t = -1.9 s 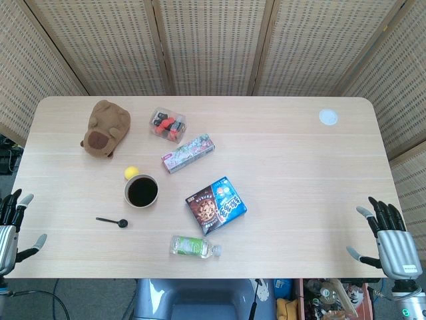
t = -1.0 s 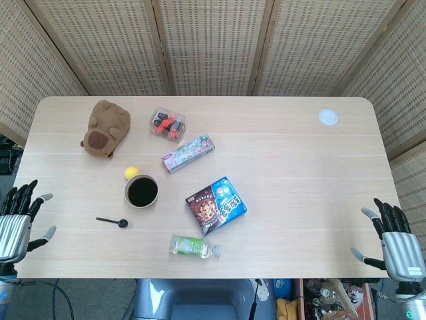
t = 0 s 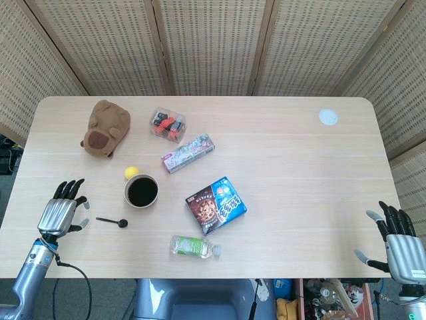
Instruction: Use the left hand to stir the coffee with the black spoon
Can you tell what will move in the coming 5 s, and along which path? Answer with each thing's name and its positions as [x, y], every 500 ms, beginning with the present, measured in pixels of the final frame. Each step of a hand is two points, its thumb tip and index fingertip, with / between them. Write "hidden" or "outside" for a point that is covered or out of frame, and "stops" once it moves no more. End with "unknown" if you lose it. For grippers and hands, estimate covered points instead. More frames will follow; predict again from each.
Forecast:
black spoon: [113, 222] [113, 222] [113, 222] [114, 222] [114, 221] [114, 221] [114, 221] [113, 219] [108, 213] [108, 199] [126, 195]
left robot hand: [88, 219]/[88, 207] [95, 219]/[95, 211] [101, 221]/[102, 215] [103, 220]/[104, 215] [104, 219]/[105, 215] [104, 220]/[105, 216] [104, 220]/[105, 217] [103, 219]/[104, 216] [97, 213]/[98, 209] [96, 195]/[98, 191] [117, 190]/[120, 187]
right robot hand: [355, 251]/[367, 211] [356, 251]/[367, 213] [359, 253]/[371, 214] [361, 254]/[374, 214] [362, 254]/[375, 215] stops

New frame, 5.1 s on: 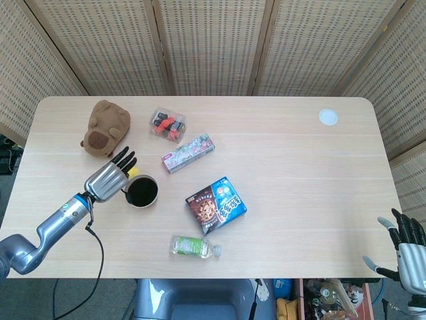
black spoon: [131, 195] hidden hidden hidden hidden hidden hidden hidden hidden hidden [142, 191]
left robot hand: [122, 190]/[125, 187] [142, 189]/[146, 185] [148, 185]/[151, 181] [142, 180]/[145, 176] [142, 185]/[145, 181] [149, 183]/[152, 179] [145, 183]/[148, 179] [152, 189]/[155, 185] [147, 183]/[150, 179] [141, 183]/[144, 179] [139, 183]/[142, 179]
right robot hand: [363, 256]/[378, 217] [366, 257]/[382, 219] [370, 259]/[387, 221] [370, 259]/[387, 222] [370, 260]/[386, 222] [373, 261]/[390, 224] stops

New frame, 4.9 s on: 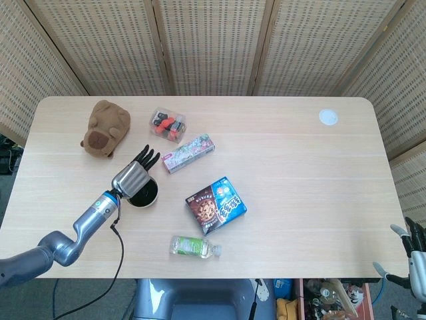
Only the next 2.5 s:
black spoon: [142, 191] [141, 190] [150, 184] stops
left robot hand: [140, 183]/[143, 179] [134, 183]/[136, 179] [144, 187]/[160, 162] [125, 189]/[139, 157] [88, 205]/[92, 167] [67, 231]/[59, 190]
right robot hand: [373, 262]/[391, 225] [371, 261]/[389, 224] [375, 261]/[393, 225] [371, 257]/[388, 219] [366, 251]/[378, 213] [363, 249]/[369, 209]

